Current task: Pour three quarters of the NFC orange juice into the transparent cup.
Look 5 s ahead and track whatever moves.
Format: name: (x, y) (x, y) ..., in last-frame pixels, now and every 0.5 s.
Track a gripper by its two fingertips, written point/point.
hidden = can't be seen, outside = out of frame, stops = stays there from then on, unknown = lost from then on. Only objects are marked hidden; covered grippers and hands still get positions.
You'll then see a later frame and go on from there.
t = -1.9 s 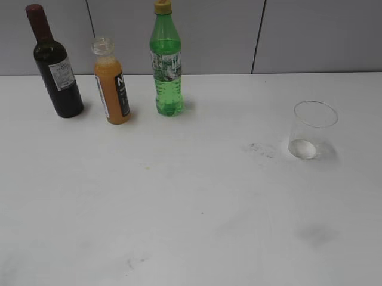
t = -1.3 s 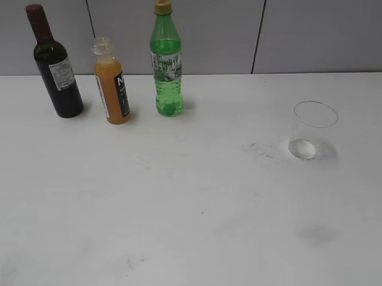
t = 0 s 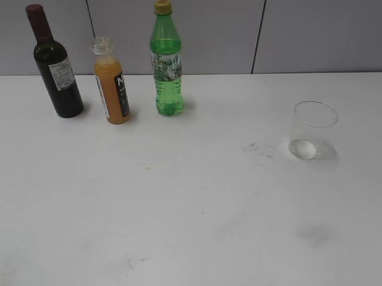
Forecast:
robot's right gripper: outside outside outside (374, 104)/outside (328, 120)/(365, 112) (316, 137)/(355, 131) (306, 149)/(343, 144) (302, 154)/(338, 150) (290, 146)/(323, 142) (288, 135)/(320, 131) (279, 137)/(307, 131)

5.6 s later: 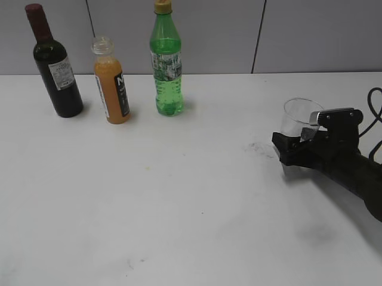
transparent cup: (298, 129) (300, 127) (286, 131) (259, 138) (218, 132) (168, 133) (153, 142) (146, 156) (147, 162) stops
robot's right gripper: (277, 138)/(303, 132) (280, 135)/(304, 129) (263, 144)/(284, 132) (240, 160)/(254, 138) (198, 154)/(206, 128) (144, 157)/(151, 131) (133, 163)/(142, 139) (135, 181)/(141, 155) (143, 192)/(150, 162) (192, 174)/(199, 147) (242, 94)/(262, 79)

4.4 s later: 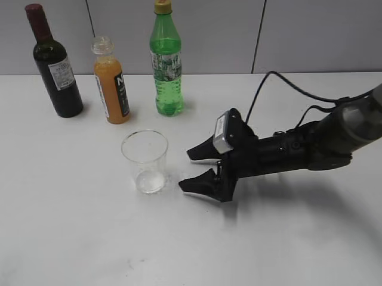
robot's right gripper: (180, 186)/(186, 157) (222, 115)/(237, 95) (301, 73)/(330, 69) (366, 55)/outside (379, 30)/outside outside outside outside stops

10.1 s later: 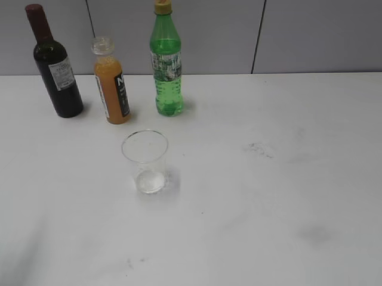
NFC orange juice bottle: (111, 84) (111, 84) (111, 84) (111, 84) (111, 84) (111, 84) (111, 84) (113, 84) (109, 86) (78, 91) (68, 114)
robot's left gripper: outside outside/(38, 67) (62, 80)/(91, 89) (87, 86)/(114, 96) (95, 79)/(121, 88) (103, 81)/(128, 89) (108, 80)/(132, 87) (116, 89)/(132, 95) (117, 93)/(132, 100) (78, 94)/(98, 104) (65, 122)/(88, 134)

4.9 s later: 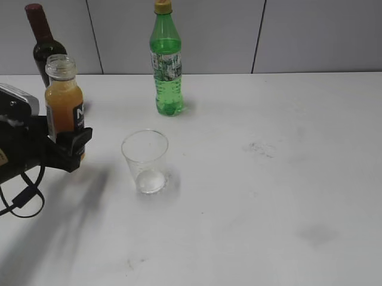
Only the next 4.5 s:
NFC orange juice bottle: (66, 113) (78, 121) (81, 124) (81, 124) (82, 125) (84, 124) (87, 121) (88, 119) (89, 116) (89, 112)
robot's left gripper: (64, 119)/(87, 130) (68, 128)/(91, 144) (66, 123)/(87, 143) (59, 122)/(79, 143) (61, 121)/(77, 144) (61, 117)/(76, 142) (68, 109)/(81, 134) (66, 106)/(76, 131) (65, 99)/(73, 125) (62, 91)/(71, 117)

